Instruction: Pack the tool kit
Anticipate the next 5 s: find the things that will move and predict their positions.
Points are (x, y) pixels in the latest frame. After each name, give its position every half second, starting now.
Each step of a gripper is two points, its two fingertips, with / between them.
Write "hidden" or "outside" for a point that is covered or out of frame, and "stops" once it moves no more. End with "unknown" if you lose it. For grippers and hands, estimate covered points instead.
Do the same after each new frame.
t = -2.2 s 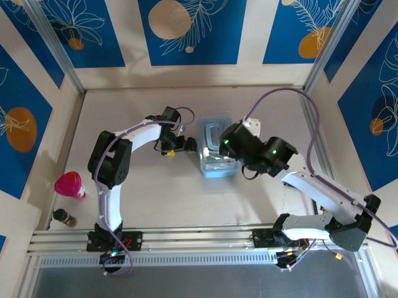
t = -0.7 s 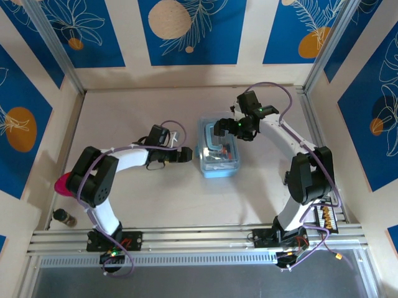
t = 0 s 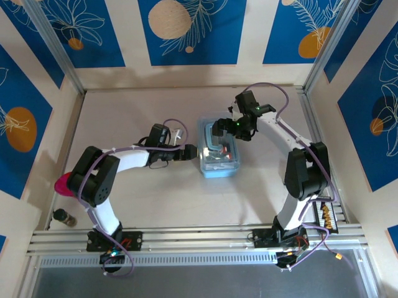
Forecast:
clear and blue plastic toolbox: (218, 145) (213, 147) (206, 153) stops
robot's left gripper: (182, 155)/(197, 154) (175, 155)/(190, 160) (169, 164)/(185, 173) (169, 162)/(186, 172) (168, 161)/(185, 171) (166, 161)/(184, 171) (162, 162)/(180, 171) (160, 156)/(179, 166) (162, 154)/(180, 165) (167, 163)/(184, 175) (169, 161)/(186, 172)
robot's right gripper: (215, 135)/(235, 137) (213, 139)/(230, 138) (203, 147)/(218, 142) stops

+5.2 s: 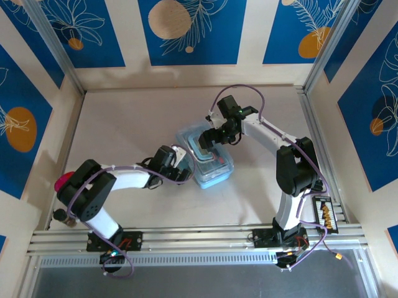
robot's left gripper: (168, 161)/(185, 172) (164, 159)/(182, 170) (162, 157)/(180, 168) (160, 154)/(178, 165) (158, 151)/(177, 160) (159, 151)/(178, 161) (160, 156)/(179, 165) (160, 154)/(179, 164) (161, 152)/(179, 162) (155, 135)/(176, 143) (120, 137)/(144, 138)
robot's right gripper: (203, 147)/(218, 143) (203, 147)/(218, 143) (203, 148)/(218, 143) (203, 148)/(218, 143) (203, 148)/(217, 143) (203, 148)/(217, 143) (203, 148)/(217, 143) (203, 148)/(217, 143) (202, 148)/(217, 143) (207, 147)/(225, 143) (238, 128)/(259, 125)

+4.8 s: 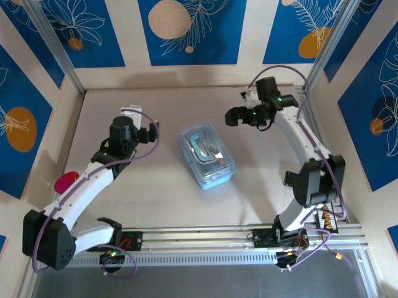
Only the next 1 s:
robot's left gripper: (129, 119)/(153, 122) (112, 143)/(135, 142) (113, 145)/(135, 145)
robot's right gripper: (228, 122)/(247, 122) (247, 136)/(268, 132) (253, 138)/(274, 138)

